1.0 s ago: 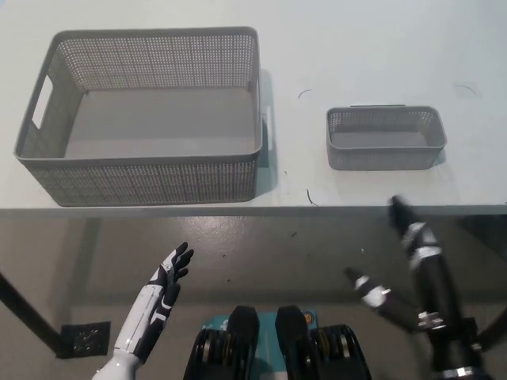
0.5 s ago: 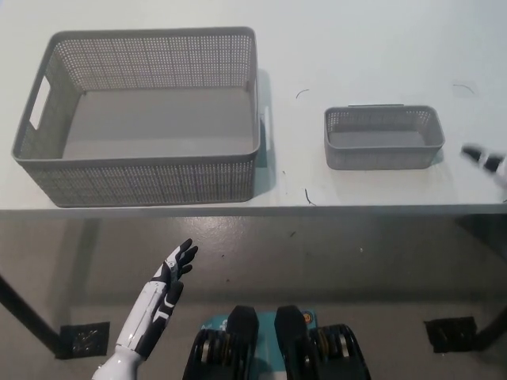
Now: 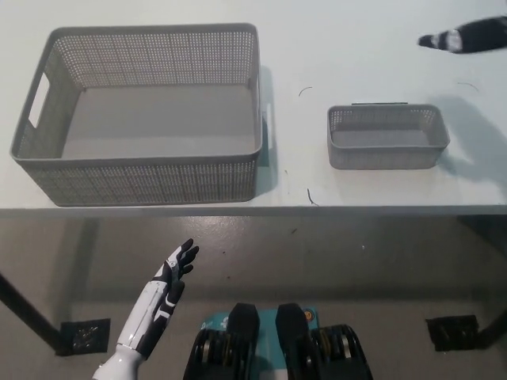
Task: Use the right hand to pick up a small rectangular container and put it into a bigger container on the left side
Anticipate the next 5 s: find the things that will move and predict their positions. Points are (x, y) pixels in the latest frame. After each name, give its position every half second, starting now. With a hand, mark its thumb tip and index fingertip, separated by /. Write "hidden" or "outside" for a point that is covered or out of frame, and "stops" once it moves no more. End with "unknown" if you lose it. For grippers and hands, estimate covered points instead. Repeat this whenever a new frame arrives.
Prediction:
small gray rectangular basket: (386, 137) (386, 137) (386, 137) (386, 137) (386, 138) (385, 139) (380, 125) (386, 38) hidden hidden (143, 43)
left robot hand: (181, 282)/(191, 240) (182, 282)/(192, 241) (183, 284)/(193, 242) (184, 286)/(194, 244) (184, 286)/(194, 244) (185, 286)/(194, 244) (184, 286)/(194, 244) (185, 285)/(194, 243) (186, 282)/(196, 239) (189, 275)/(200, 231) (193, 273)/(203, 228)
right robot hand: (420, 41)/(440, 0) (400, 76)/(368, 0) (391, 106)/(357, 48) (387, 139)/(356, 85) (396, 165)/(369, 115) (391, 173)/(371, 121) (372, 153)/(379, 108) (375, 66)/(382, 14) outside outside (141, 74)/(146, 13)

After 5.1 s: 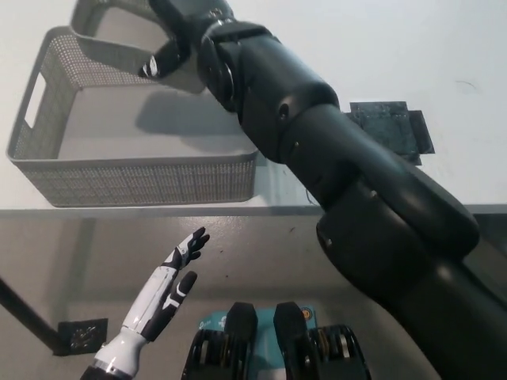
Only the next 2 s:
small gray rectangular basket: (143, 43) (185, 126) stops
right robot hand: (141, 74)/(146, 13) (146, 97)/(143, 13) outside outside (307, 185)/(337, 100)

